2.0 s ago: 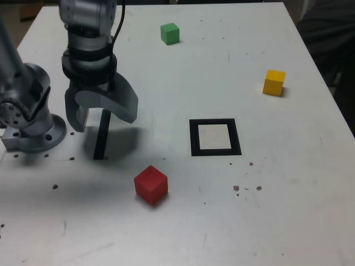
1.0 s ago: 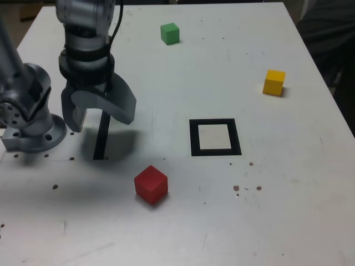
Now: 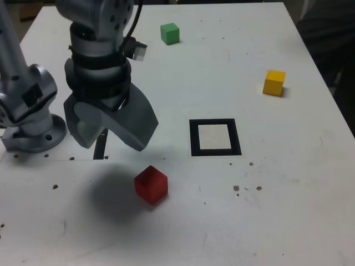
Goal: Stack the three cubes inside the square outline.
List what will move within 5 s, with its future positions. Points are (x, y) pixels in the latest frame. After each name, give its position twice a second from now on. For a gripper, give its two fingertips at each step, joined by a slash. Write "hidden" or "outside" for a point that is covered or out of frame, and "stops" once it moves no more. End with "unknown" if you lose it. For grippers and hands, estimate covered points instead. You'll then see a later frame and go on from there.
red cube: (151, 185) (151, 185) (151, 185) hidden hidden (150, 184) (150, 180) (161, 163) (181, 133) (198, 119) (208, 122)
gripper: (147, 157)/(95, 138) (157, 187)/(106, 160) (166, 201)/(124, 164) (169, 215)/(130, 177) (159, 203)/(135, 181) (157, 192)/(142, 178) (158, 192)/(143, 179) (167, 174)/(150, 161) (192, 138)/(173, 131) (211, 123)/(192, 119) (218, 127)/(200, 123)

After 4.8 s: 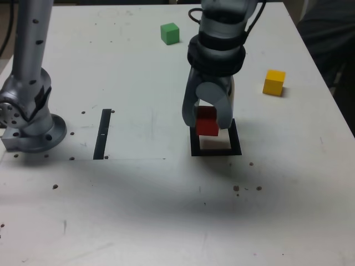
red cube: (207, 121) (211, 125) (214, 129) stops
gripper: (218, 126)/(199, 122) (220, 127)/(201, 123) (242, 136)/(205, 129) (244, 132)/(197, 123) (235, 110)/(188, 102) (244, 89)/(197, 80) (271, 84)/(226, 70) (290, 86)/(246, 71) (301, 93)/(259, 80) (290, 94)/(265, 86) (278, 89)/(264, 84)

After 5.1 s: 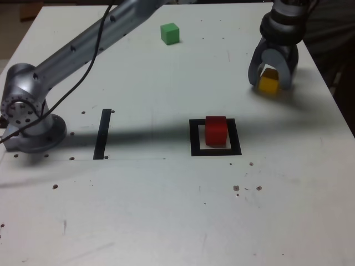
yellow cube: (269, 81) (262, 80) (243, 73) (221, 75) (215, 88) (214, 101) (215, 112) (217, 114) stops
gripper: (278, 89)/(264, 84) (273, 88)/(259, 83) (255, 79)/(241, 73) (233, 82)/(217, 78) (224, 96)/(207, 94) (225, 114)/(207, 111) (247, 121)/(208, 116) (253, 125)/(203, 118) (238, 104)/(188, 100) (218, 72)/(172, 70) (203, 41)/(161, 43)

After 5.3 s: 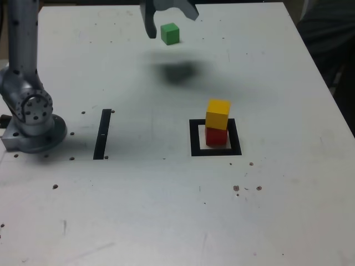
green cube: (170, 34) (170, 34) (170, 34) (170, 34) (171, 34) (171, 34) (173, 32) (174, 30) (177, 31) (179, 35) (182, 44)
gripper: (195, 31)/(155, 32) (189, 24)/(152, 25) (187, 30)/(153, 29) (187, 37)/(156, 35) (188, 43)/(161, 40) (177, 39)/(165, 38) (178, 39)/(167, 38) (181, 35)/(169, 34) (185, 36)/(172, 35) (188, 42)/(173, 41) (192, 50)/(176, 48)

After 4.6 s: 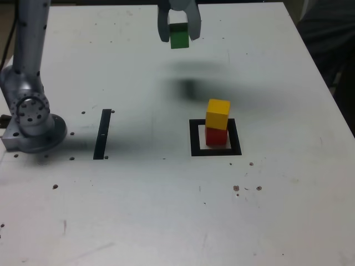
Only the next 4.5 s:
green cube: (179, 35) (183, 46) (189, 61) (199, 76) (210, 93) (212, 95) (214, 97) stops
gripper: (188, 43)/(173, 41) (193, 53)/(176, 51) (200, 70)/(183, 67) (211, 85)/(193, 82) (221, 102)/(203, 98) (244, 110)/(207, 102) (257, 107)/(205, 97) (226, 95)/(173, 86) (173, 101)/(122, 94) (139, 122)/(89, 115)

